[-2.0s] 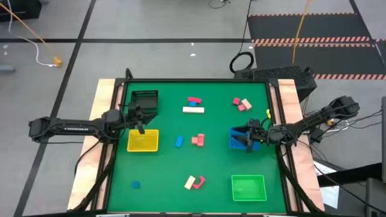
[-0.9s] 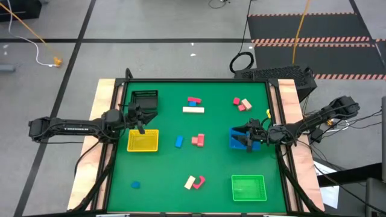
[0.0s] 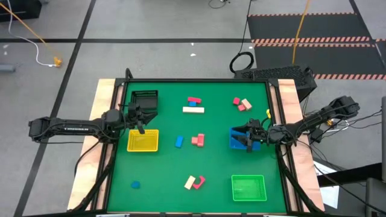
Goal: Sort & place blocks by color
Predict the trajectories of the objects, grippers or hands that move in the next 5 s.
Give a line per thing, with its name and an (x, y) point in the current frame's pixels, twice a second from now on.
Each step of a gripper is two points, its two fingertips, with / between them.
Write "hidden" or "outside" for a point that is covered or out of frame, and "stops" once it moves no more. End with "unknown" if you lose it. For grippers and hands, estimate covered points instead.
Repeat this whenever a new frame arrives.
robot's left gripper: (158, 113)/(158, 114) (158, 113)/(158, 114) (158, 113)/(158, 114) (158, 113)/(158, 114) (158, 113)/(158, 113) (158, 113)/(158, 113) (158, 113)/(158, 113) (160, 116)/(160, 116) (163, 129)/(163, 129) (173, 142)/(173, 142) (183, 148)/(183, 148)

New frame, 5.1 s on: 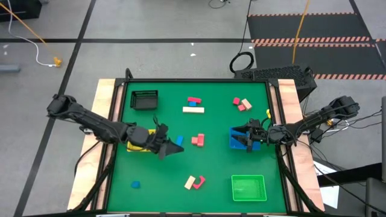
small blue block: (136, 184) (136, 184) (136, 184) (136, 184) (136, 184) hidden hidden hidden hidden hidden (166, 170)
robot's left gripper: (184, 150)/(184, 151) (186, 157)/(186, 157) (170, 178)/(170, 178) (140, 177)/(141, 177) (129, 172)/(131, 173) (130, 180)/(139, 183) (130, 188)/(140, 189) (130, 185)/(140, 186) (130, 186)/(138, 188) (133, 189)/(138, 190) (161, 176)/(165, 176)

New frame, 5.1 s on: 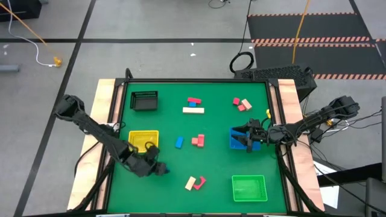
small blue block: (166, 170) (170, 135) (160, 96) hidden hidden hidden hidden hidden hidden (151, 104) (151, 104)
robot's left gripper: (166, 171)/(170, 172) (178, 132)/(180, 134) (160, 95)/(164, 97) (139, 97)/(144, 99) (144, 102)/(149, 102) (147, 102)/(152, 102) (147, 100)/(155, 101) (158, 95)/(165, 98) (175, 104)/(179, 112) (186, 121)/(189, 129) (194, 140)/(194, 150)

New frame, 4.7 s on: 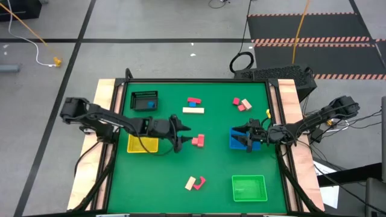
pink cube: (195, 141) (195, 141) (195, 141) (195, 141) (195, 141) (195, 141) (197, 138) (194, 128) (176, 130) (159, 132) hidden
robot's left gripper: (191, 130)/(193, 139) (195, 141)/(195, 153) (193, 133)/(193, 147) (194, 135)/(194, 148) (194, 136)/(194, 149) (194, 137)/(195, 143) (197, 137)/(198, 142) (195, 124)/(196, 131) (179, 124)/(181, 129) (158, 131)/(160, 133) (139, 134)/(143, 137)

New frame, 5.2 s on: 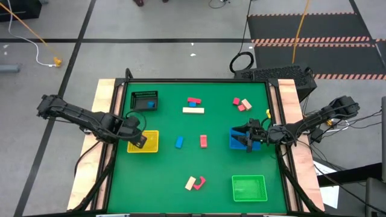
robot's left gripper: (136, 136)/(140, 139) (137, 140)/(143, 143) (145, 142)/(150, 144) (175, 135)/(175, 138) (175, 129)/(173, 134) (177, 118)/(176, 123) (177, 103)/(177, 108) (174, 87)/(175, 92) stops
robot's right gripper: (231, 135)/(232, 129) (231, 135)/(232, 129) (231, 135)/(232, 129) (231, 135)/(232, 129) (232, 129)/(234, 122) (243, 110)/(243, 106) (245, 97)/(246, 94) (235, 88)/(241, 85) (230, 97)/(236, 99) (230, 102)/(236, 104) (232, 100)/(240, 102)

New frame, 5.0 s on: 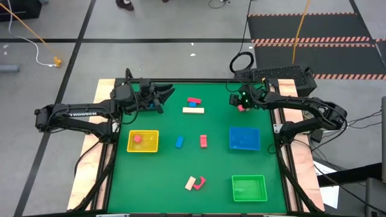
red cube: hidden (236, 102) hidden (233, 99) (232, 98) (230, 98) hidden (221, 111) (224, 138) (232, 148) hidden
robot's right gripper: (232, 100)/(240, 102) (229, 99)/(237, 102) (230, 99)/(239, 102) (226, 98)/(235, 94) (227, 100)/(235, 96) (226, 100)/(232, 97) (224, 100)/(227, 99) (215, 109)/(216, 108) (218, 143)/(219, 142) (236, 145)/(239, 144) (241, 137)/(246, 135)

